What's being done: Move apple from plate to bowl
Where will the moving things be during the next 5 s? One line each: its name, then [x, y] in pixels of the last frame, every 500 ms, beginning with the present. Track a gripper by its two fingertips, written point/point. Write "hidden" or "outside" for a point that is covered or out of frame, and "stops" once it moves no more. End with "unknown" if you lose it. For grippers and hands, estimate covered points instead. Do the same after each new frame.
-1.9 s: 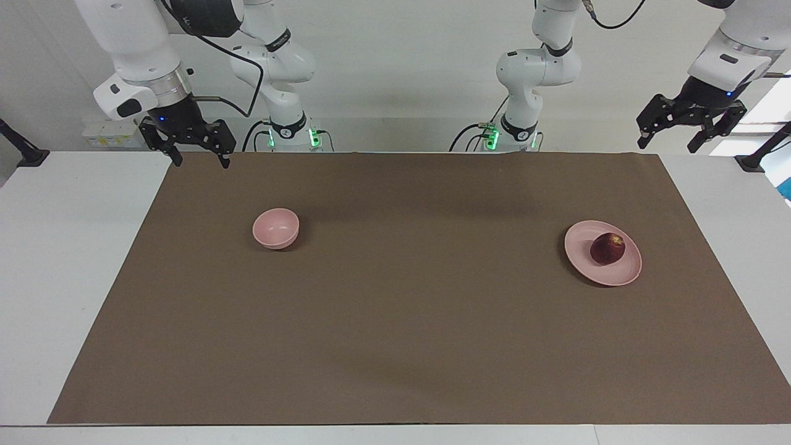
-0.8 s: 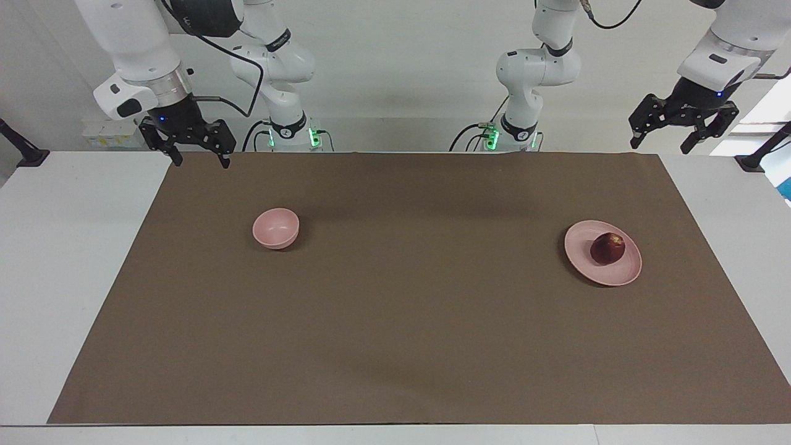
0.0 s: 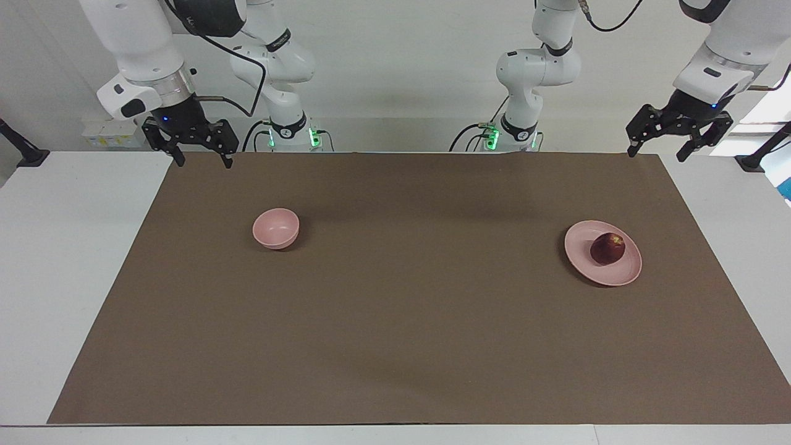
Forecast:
dark red apple: [607, 248] [607, 248] [607, 248] [607, 248] [610, 250] [606, 251] [565, 241] [501, 232] [444, 221] [430, 215] [429, 215]
robot's left gripper: [634, 155]/[680, 159] [627, 205]/[669, 207] [619, 230]/[656, 231] [599, 252]/[633, 253] [602, 255]/[626, 255] [608, 256]/[632, 257] [551, 244]/[573, 248] [483, 233]/[502, 239] [436, 219]/[455, 227] [420, 212]/[439, 222] [419, 213]/[439, 223]
robot's right gripper: [183, 163]/[228, 165] [198, 168]/[241, 168] [248, 189]/[284, 192] [288, 204]/[318, 212] [311, 201]/[337, 213] [334, 199]/[357, 214] [358, 205]/[377, 222] [384, 212]/[400, 233] [404, 221]/[419, 242] [411, 218]/[427, 239] [418, 213]/[432, 235]

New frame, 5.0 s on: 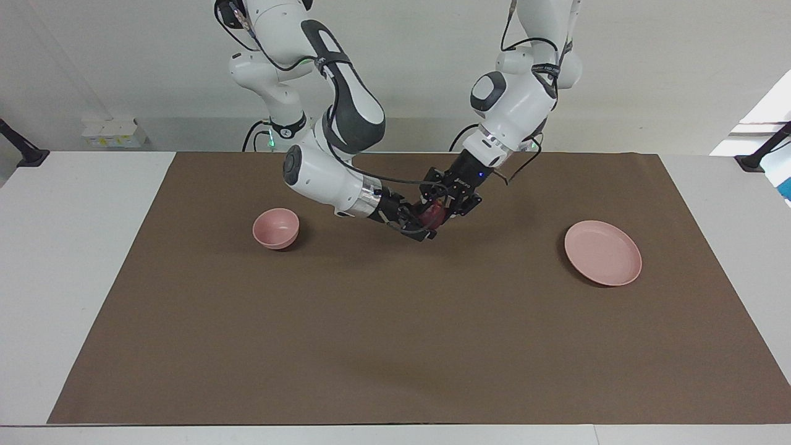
dark red apple: [429, 215] [423, 213] [417, 211] [406, 211] [369, 219] [314, 229] [278, 227] stops
robot's left gripper: [419, 213]/[439, 223] [421, 214]/[440, 224] [434, 212]/[463, 226] [512, 216]/[550, 225] [582, 186]/[629, 191] [610, 170]/[657, 174] [621, 163]/[668, 167] stops
robot's right gripper: [418, 213]/[432, 234] [421, 216]/[433, 232] [420, 217]/[430, 233] [393, 216]/[410, 227] [358, 224]/[382, 228] [302, 239]/[328, 239] [266, 236]/[290, 234] [262, 233]/[286, 231] [254, 231]/[290, 228] [217, 204]/[258, 203] [197, 166]/[241, 168]

